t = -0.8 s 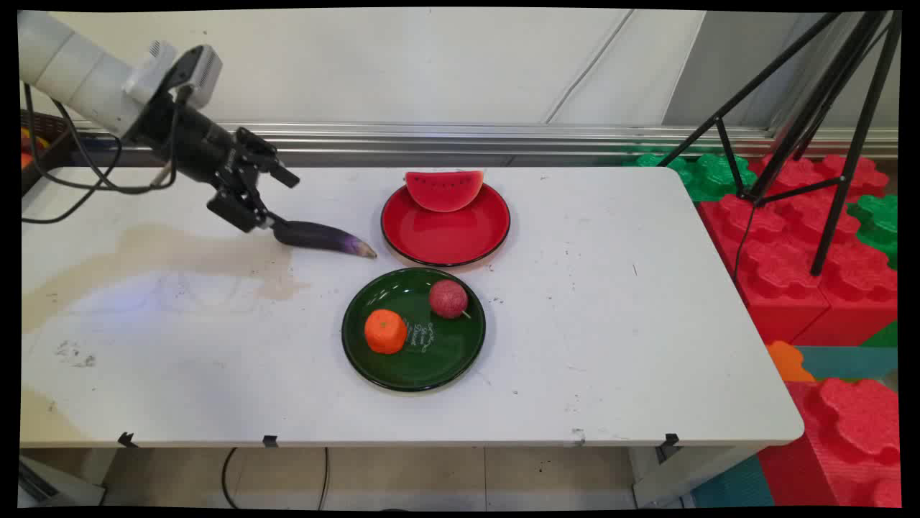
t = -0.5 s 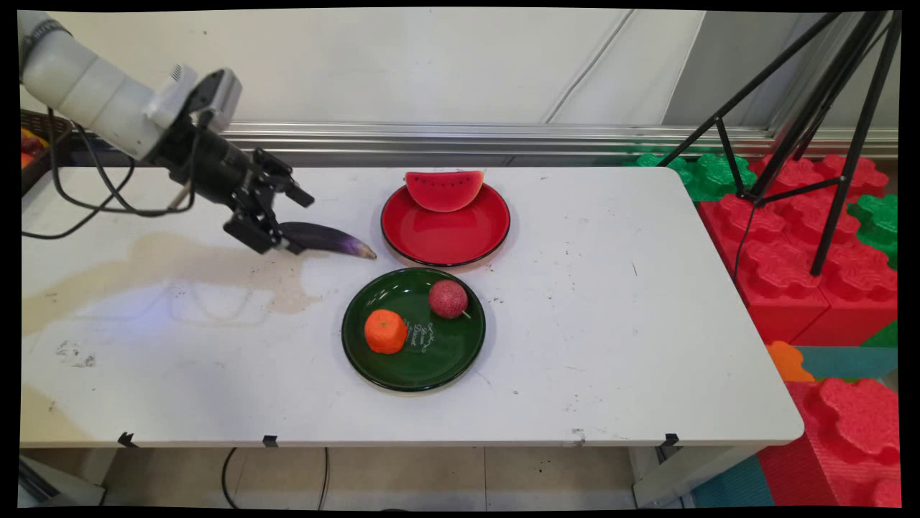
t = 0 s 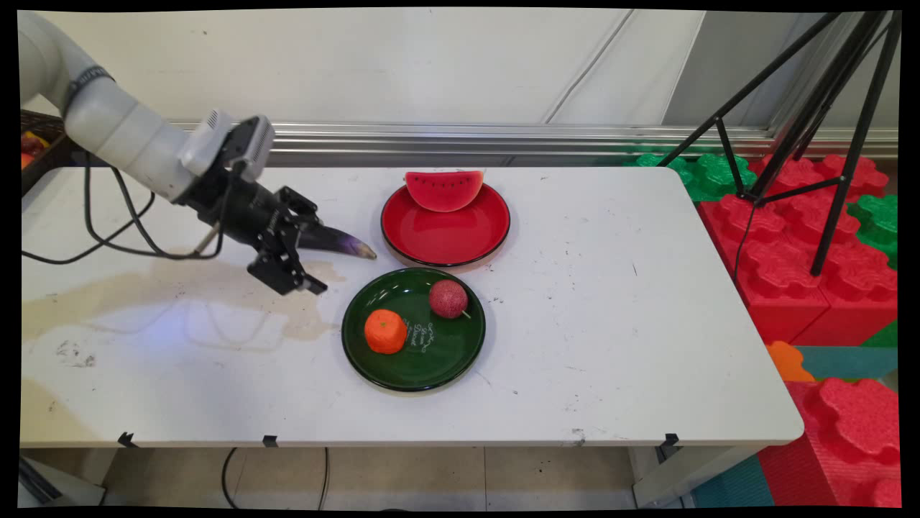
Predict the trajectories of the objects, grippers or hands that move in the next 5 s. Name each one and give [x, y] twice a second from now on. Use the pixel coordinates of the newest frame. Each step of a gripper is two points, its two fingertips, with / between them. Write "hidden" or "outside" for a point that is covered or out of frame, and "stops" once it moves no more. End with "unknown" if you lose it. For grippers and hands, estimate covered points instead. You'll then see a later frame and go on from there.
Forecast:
orange fruit: [385, 331] [385, 331] [385, 331] [385, 331] [385, 331] [386, 330] [383, 325] [374, 312] [354, 296] [329, 286] [311, 286]
black robot gripper: [322, 289]/[335, 239] [341, 323]/[352, 271] [355, 333]/[366, 283] [368, 342]/[378, 292] [381, 351]/[391, 302] [386, 348]/[393, 308] [385, 342]/[390, 307] [374, 328]/[380, 294] [354, 312]/[359, 278] [330, 302]/[335, 268] [312, 301]/[318, 269]

